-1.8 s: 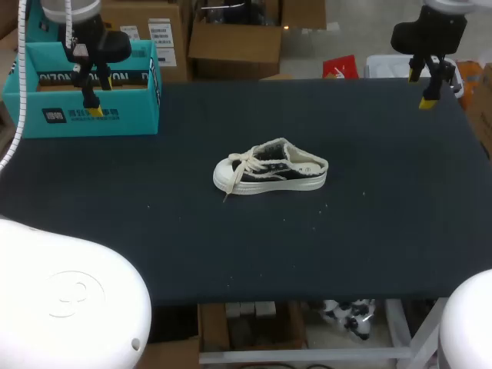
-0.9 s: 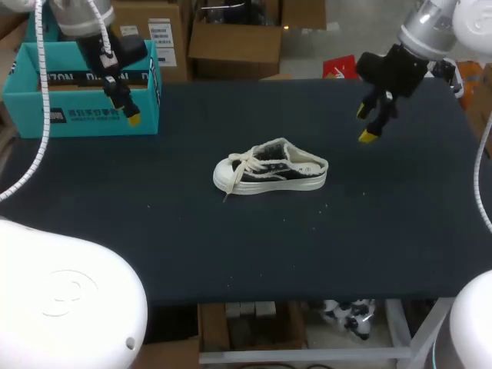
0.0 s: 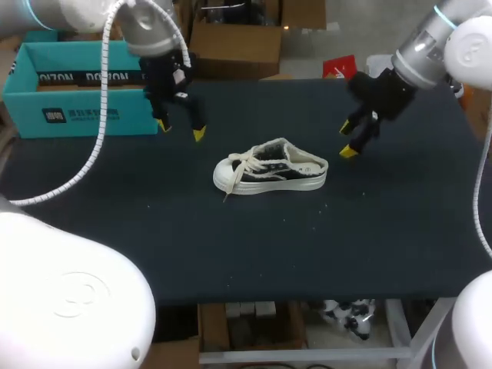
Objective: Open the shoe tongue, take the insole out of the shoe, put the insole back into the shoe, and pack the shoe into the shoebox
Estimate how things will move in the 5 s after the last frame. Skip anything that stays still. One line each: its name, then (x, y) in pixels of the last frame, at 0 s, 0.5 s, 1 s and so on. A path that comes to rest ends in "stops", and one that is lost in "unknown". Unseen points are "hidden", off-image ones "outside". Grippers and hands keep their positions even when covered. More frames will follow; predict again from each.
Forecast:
robot's left gripper: (182, 127) (198, 131) (216, 135) (231, 140) (246, 144) (254, 143) (263, 144) (273, 144) (276, 143) (279, 140) (253, 141)
robot's right gripper: (347, 140) (326, 160) (325, 164) (321, 168) (314, 172) stops

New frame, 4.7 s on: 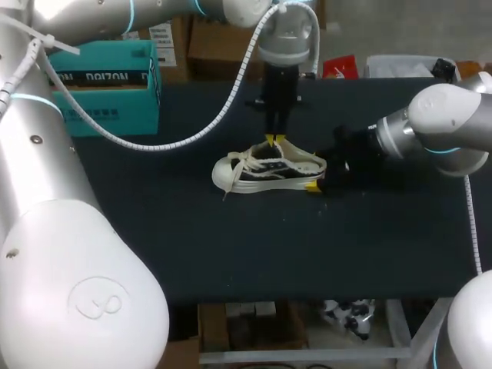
robot's left gripper: (273, 138) (239, 146) (230, 152) (232, 128) (254, 120) (263, 119) (279, 137) (279, 149) (281, 164) (277, 174) (277, 176)

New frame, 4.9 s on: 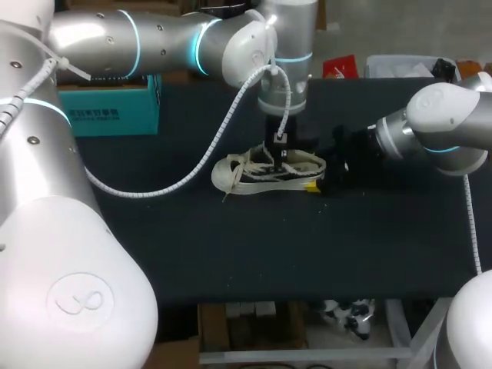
blue and white insole: (272, 171) (272, 171) (272, 171) (272, 170) (272, 167) (274, 165) (277, 162) (281, 157) (284, 156) stops
robot's left gripper: (277, 177) (277, 176) (277, 177) (275, 172) (273, 166) (273, 166) (280, 155) (284, 148) (288, 145) (296, 148) (300, 148)

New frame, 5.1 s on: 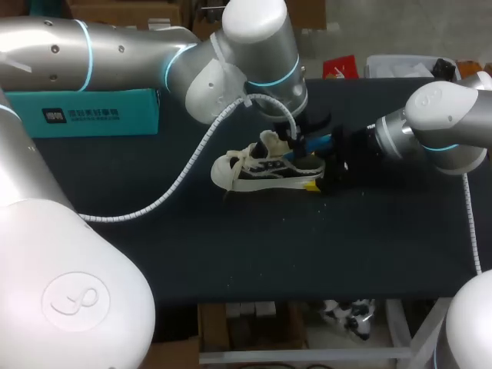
blue and white insole: (288, 155) (294, 148) (300, 138) (305, 123) (310, 108) (288, 97) (246, 102) (215, 116) (188, 131) (182, 137) (187, 132)
robot's left gripper: (300, 147) (301, 142) (312, 135) (314, 120) (316, 95) (294, 83) (244, 90) (205, 105) (182, 122) (179, 127) (184, 124)
robot's right gripper: (310, 173) (310, 173) (311, 173) (329, 173) (347, 152) (346, 129) (324, 120) (301, 125) (285, 138) (281, 140) (281, 142)

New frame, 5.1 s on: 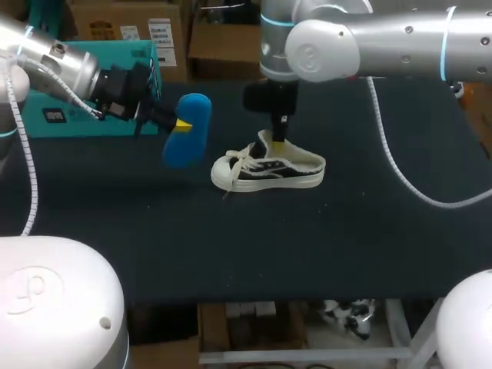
black and white canvas shoe: (268, 165) (265, 173) (262, 180) (263, 187) (270, 194) (277, 195) stops
blue and white insole: (188, 131) (204, 115) (219, 100) (231, 91) (238, 95) (234, 97) (231, 98) (238, 121) (245, 145) (251, 152) (255, 149)
robot's left gripper: (185, 122) (200, 97) (218, 79) (229, 79) (234, 84) (231, 85) (228, 86) (231, 98) (243, 132) (248, 152) (247, 136)
robot's right gripper: (280, 142) (277, 140) (273, 153) (275, 172) (286, 179) (296, 175) (301, 172) (303, 167) (325, 172) (327, 174) (336, 179)

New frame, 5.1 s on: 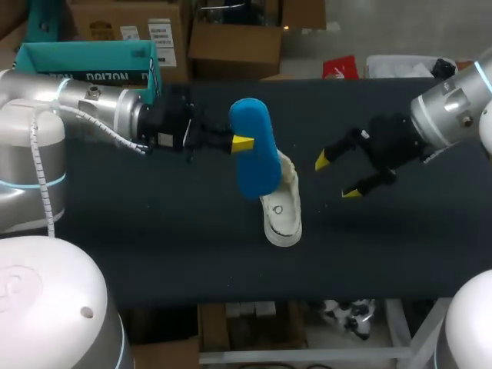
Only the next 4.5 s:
blue and white insole: (256, 148) (256, 145) (257, 144) (258, 144) (258, 144) (259, 145) (268, 154) (280, 161) (290, 169) (293, 174)
robot's left gripper: (246, 137) (245, 129) (247, 127) (246, 127) (246, 127) (246, 127) (257, 143) (269, 153) (281, 161) (281, 163)
robot's right gripper: (336, 180) (336, 179) (334, 179) (337, 186) (330, 188) (326, 187) (320, 193) (313, 195) (304, 196) (304, 197)

